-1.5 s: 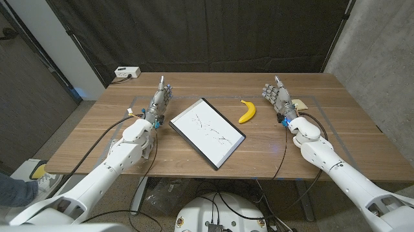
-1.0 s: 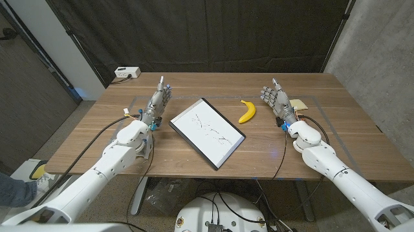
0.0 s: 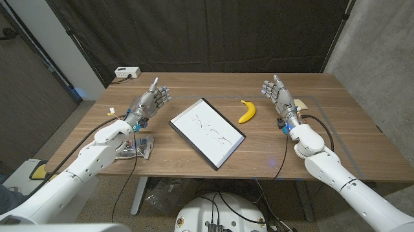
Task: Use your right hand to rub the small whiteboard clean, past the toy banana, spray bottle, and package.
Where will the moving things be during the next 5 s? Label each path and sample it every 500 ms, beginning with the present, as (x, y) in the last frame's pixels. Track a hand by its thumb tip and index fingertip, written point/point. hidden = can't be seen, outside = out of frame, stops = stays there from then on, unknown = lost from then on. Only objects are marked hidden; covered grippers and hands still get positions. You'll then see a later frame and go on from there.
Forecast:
left robot hand: (157, 78)/(166, 87) (159, 79)/(167, 91) (161, 79)/(169, 94) (165, 81)/(169, 96) (169, 84)/(169, 97) (174, 86)/(171, 99) (178, 88)/(172, 101) (181, 89)/(175, 102) (186, 92)/(180, 105) (190, 95)/(183, 106) (193, 98)/(185, 108)
right robot hand: (275, 75)/(265, 82) (274, 76)/(265, 83) (274, 77)/(265, 84) (272, 79)/(263, 86) (270, 81)/(262, 87) (269, 82)/(261, 89) (270, 83)/(263, 90) (273, 83)/(265, 90) stops

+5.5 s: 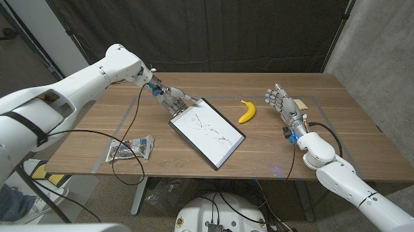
left robot hand: (197, 101)/(187, 109) (199, 104)/(188, 110) (199, 108)/(188, 111) (198, 112)/(188, 111) (198, 113)/(189, 112) (197, 113)/(189, 113) (198, 113)/(190, 112) (199, 113)/(190, 112) (198, 113)/(190, 112) stops
right robot hand: (276, 84)/(268, 90) (277, 84)/(268, 91) (277, 84)/(269, 91) (278, 84)/(269, 90) (280, 82)/(272, 88) (282, 81)/(275, 86) (278, 81)/(281, 79) (272, 80)/(284, 73) (270, 79)/(283, 72) (270, 82)/(284, 74) (271, 88)/(286, 79)

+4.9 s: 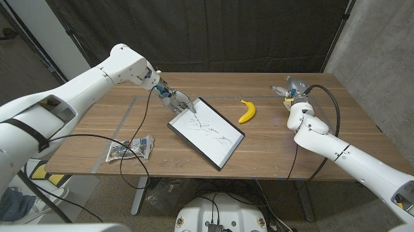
pale yellow cloth: (296, 105) (296, 105) (296, 105) (296, 105) (296, 105) (296, 105) (295, 105) (294, 105) (290, 101) (283, 93) (270, 95)
right robot hand: (270, 87)/(285, 78) (276, 92)/(290, 84) (282, 95)/(295, 89) (284, 98)/(296, 93) (285, 101)/(295, 97) (286, 103)/(294, 98) (286, 103)/(293, 99) (287, 104)/(292, 99) (285, 101)/(288, 96) (279, 92)/(281, 87) (267, 94)/(269, 88)

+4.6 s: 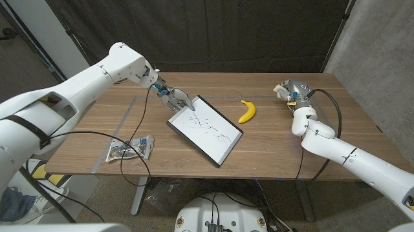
pale yellow cloth: (281, 92) (267, 95) (252, 99) (238, 104) (226, 114) (218, 123) (212, 127) (210, 128) (213, 127) (212, 129) (203, 135)
right robot hand: (278, 90)/(280, 85) (264, 95)/(266, 89) (250, 99)/(252, 92) (237, 105)/(238, 97) (226, 115)/(223, 107) (218, 123)/(214, 115) (211, 127)/(207, 120) (209, 128)/(206, 121) (213, 128)/(210, 121) (212, 131)/(208, 124) (203, 135)/(199, 128)

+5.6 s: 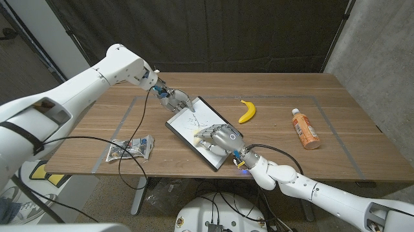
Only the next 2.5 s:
pale yellow cloth: (199, 138) (206, 130) (211, 126) (203, 131) (195, 135) (197, 132)
right robot hand: (199, 141)/(194, 135) (207, 133)/(202, 127) (212, 130)/(208, 124) (203, 136)/(199, 129) (196, 139)/(191, 132) (198, 137)/(193, 130)

